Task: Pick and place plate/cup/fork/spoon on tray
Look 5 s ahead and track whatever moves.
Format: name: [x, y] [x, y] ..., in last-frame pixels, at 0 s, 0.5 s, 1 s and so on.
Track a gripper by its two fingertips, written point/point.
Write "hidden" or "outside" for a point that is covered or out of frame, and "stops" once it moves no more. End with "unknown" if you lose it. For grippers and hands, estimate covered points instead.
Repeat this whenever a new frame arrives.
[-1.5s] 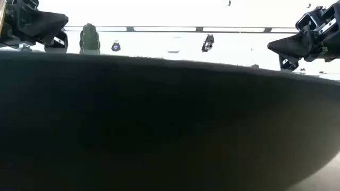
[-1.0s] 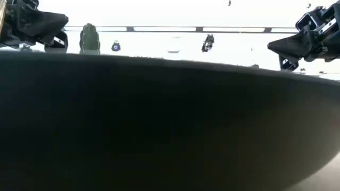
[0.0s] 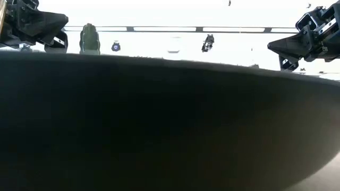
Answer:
robot's left gripper: [66, 19]/[65, 19] [66, 20]/[65, 19] [66, 20]/[65, 19] [66, 19]/[65, 19] outside outside outside outside outside outside outside
robot's right gripper: [269, 49]/[269, 49] [269, 49]/[269, 49] [270, 49]/[269, 49] [269, 35]/[269, 35] [267, 18]/[267, 18] outside outside outside [192, 24]/[192, 25] [201, 63]/[203, 70] [202, 92]/[205, 97]

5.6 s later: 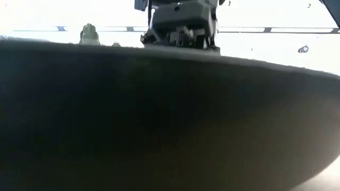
black round plate: [162, 117] [164, 121] [160, 96] [156, 55] [177, 76] [200, 104] [208, 115] [179, 115] [168, 114] [160, 114] [158, 114]
robot's right gripper: [187, 107]/[191, 112] [189, 120]/[190, 121] [176, 73]/[176, 73] [187, 26]/[187, 26] [202, 66]/[202, 66] [214, 92]/[214, 92] [225, 113]/[225, 113] [196, 102]/[196, 102] [192, 104]/[192, 104] [194, 110]/[195, 110] [192, 108]/[193, 109]

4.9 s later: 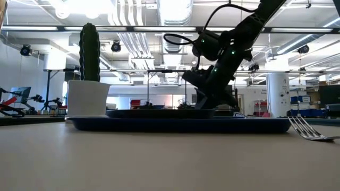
black round plate: [160, 114] [149, 114] stops
amber translucent cup: [2, 17] [2, 17] [2, 17] [2, 17] [2, 17] [2, 17] [2, 17] [2, 18] [2, 21] [2, 30] [21, 38]
robot's left gripper: outside outside outside [70, 6]/[70, 5] [46, 21]/[46, 21] outside [6, 15]/outside outside [13, 31]/outside outside outside
robot's right gripper: [194, 110]/[194, 110] [184, 97]/[189, 99] [169, 67]/[173, 72] outside outside outside outside outside outside stops

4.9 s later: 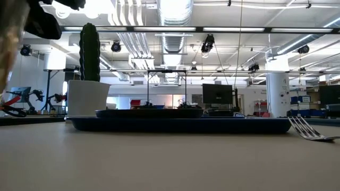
amber translucent cup: [5, 39] [81, 35] [107, 22] [116, 33] [122, 52] [127, 74] [134, 72] [139, 55] [143, 30] [142, 27] [141, 25]
robot's left gripper: outside [76, 12]/[76, 12] [96, 13]/[96, 13] [110, 27]/[110, 27] [112, 38]/[112, 38] [120, 67]/[120, 67] [127, 58]/[127, 58] [130, 42]/[130, 42] [129, 16]/[129, 16] stops
robot's right gripper: outside outside outside [220, 17]/[220, 17] [234, 21]/[234, 21] [235, 32]/[235, 32] [234, 31]/[234, 31] [242, 47]/[242, 48] [251, 84]/[251, 84] [265, 94]/[265, 94] [278, 118]/[278, 118]

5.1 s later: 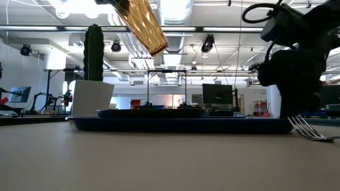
black round plate: [151, 114] [173, 114] [176, 114] stops
dark blue tray: [182, 125] [209, 126] [212, 126] stops
amber translucent cup: [141, 25] [141, 26] [140, 46] [139, 72] [140, 73] [139, 79] [143, 86] [144, 91] [142, 94] [139, 95] [146, 95]
robot's left gripper: [129, 15]/[129, 15] [129, 15]/[129, 15] [128, 40]/[128, 40] [134, 61]/[134, 61] [128, 62]/[128, 62] [136, 65]/[136, 65] [138, 73]/[138, 73] [140, 78]/[140, 78] [138, 79]/[138, 79] [134, 85]/[134, 85] [140, 84]/[140, 84]
robot's right gripper: [282, 119]/[282, 119] [299, 102]/[299, 102] [243, 5]/[243, 5] outside outside stops

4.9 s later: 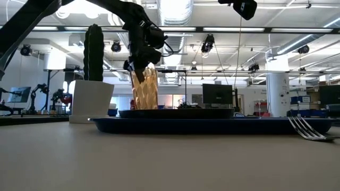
robot's left gripper: [140, 84]/[140, 84] [142, 82]/[143, 82] [146, 49]/[147, 47] outside outside outside outside outside outside outside outside
robot's right gripper: outside outside outside outside outside outside outside outside outside outside [338, 116]/outside

